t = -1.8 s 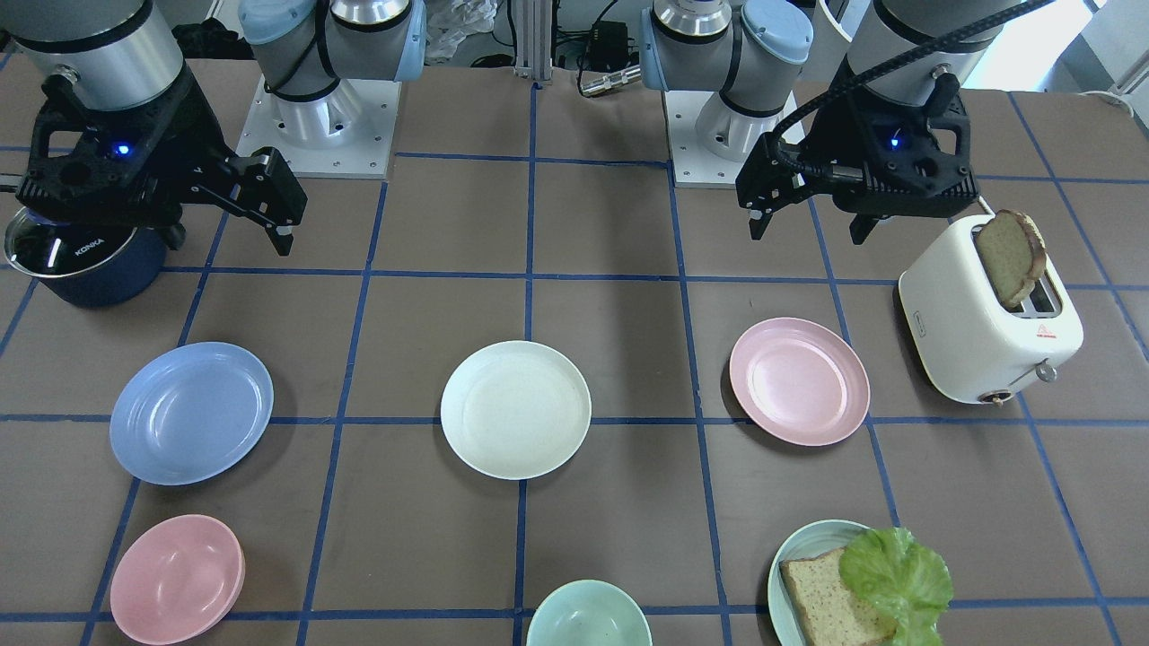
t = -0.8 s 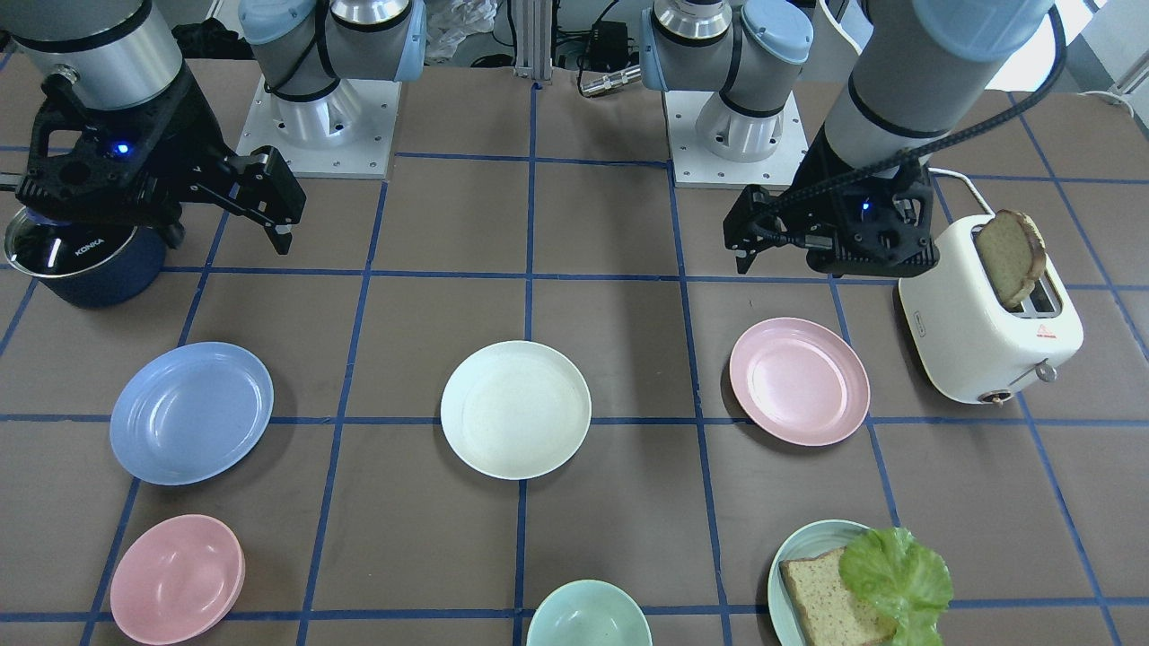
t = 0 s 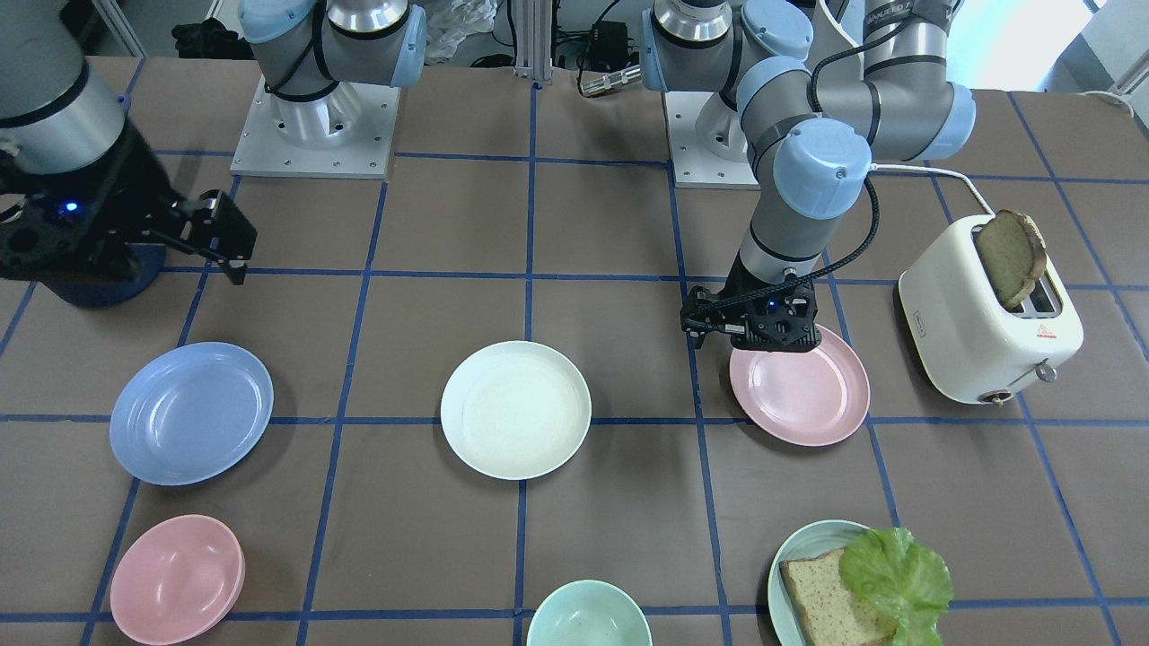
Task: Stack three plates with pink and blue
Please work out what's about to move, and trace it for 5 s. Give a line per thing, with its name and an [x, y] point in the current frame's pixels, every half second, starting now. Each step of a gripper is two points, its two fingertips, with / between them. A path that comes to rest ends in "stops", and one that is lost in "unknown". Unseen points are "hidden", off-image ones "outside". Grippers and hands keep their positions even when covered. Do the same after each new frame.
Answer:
pink plate: [799, 380] [799, 380] [800, 381] [805, 382] [805, 393] [803, 411] [718, 412] [631, 413] [555, 411] [528, 394] [516, 390]
blue plate: [192, 413] [192, 413] [192, 413] [192, 413] [192, 413] [192, 413] [186, 410] [181, 408] [171, 402] [143, 381] [132, 372]
robot's left gripper: [762, 347]/[697, 344] [751, 352]/[700, 348] [752, 371]/[710, 366] [756, 383]/[721, 378] [748, 385]/[745, 385] [733, 391]/[731, 391] [664, 390]/[661, 389] [566, 382]/[563, 381] [468, 384]/[465, 383] [443, 378]/[440, 378] [451, 378]/[448, 378]
robot's right gripper: [229, 283]/[134, 281] [126, 337]/[38, 341] [113, 410]/[34, 417] [113, 429]/[41, 437] [130, 429]/[61, 436] [135, 426]/[74, 432] [125, 428]/[100, 431] [116, 428]/[113, 428] [77, 396]/[74, 397] [37, 374]/[33, 374] [38, 375]/[34, 375]

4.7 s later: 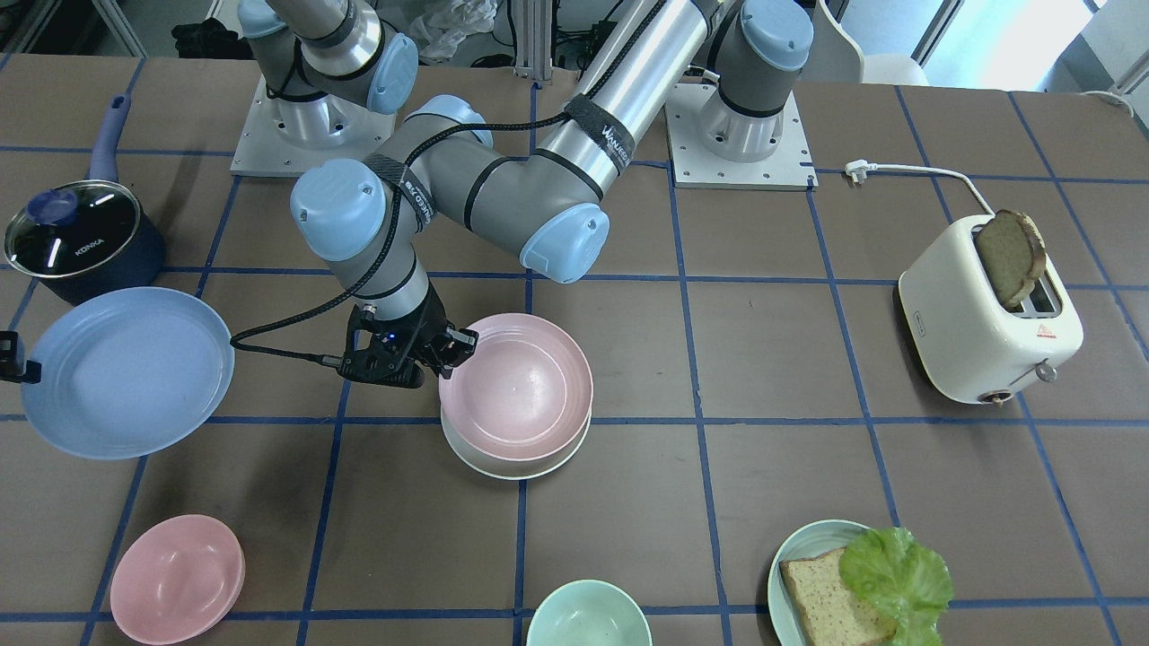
pink plate: [515, 386] [516, 393] [516, 401] stops
blue plate: [129, 371] [134, 372] [139, 373] [143, 373] [170, 372] [199, 371] [294, 382] [392, 392] [458, 394] [510, 393] [512, 398]
robot's left gripper: [447, 375]/[444, 375] [453, 386]/[450, 386] [449, 398]/[446, 398] [453, 404]/[446, 403] [473, 398]/[412, 394] [501, 399]/[425, 391] [615, 400]/[524, 390] [756, 340]/[656, 339] [847, 297]/[752, 295] [861, 281]/[776, 276] [861, 277]/[776, 267]
robot's right gripper: [37, 374]/[33, 375] [39, 375]/[35, 375] [42, 375]/[39, 376] [57, 378]/[53, 379] [64, 379]/[60, 379] [104, 378]/[101, 379] [209, 379]/[205, 379] [344, 383]/[341, 383] [429, 377]/[426, 377] [443, 380]/[433, 381] [453, 387]/[388, 389]

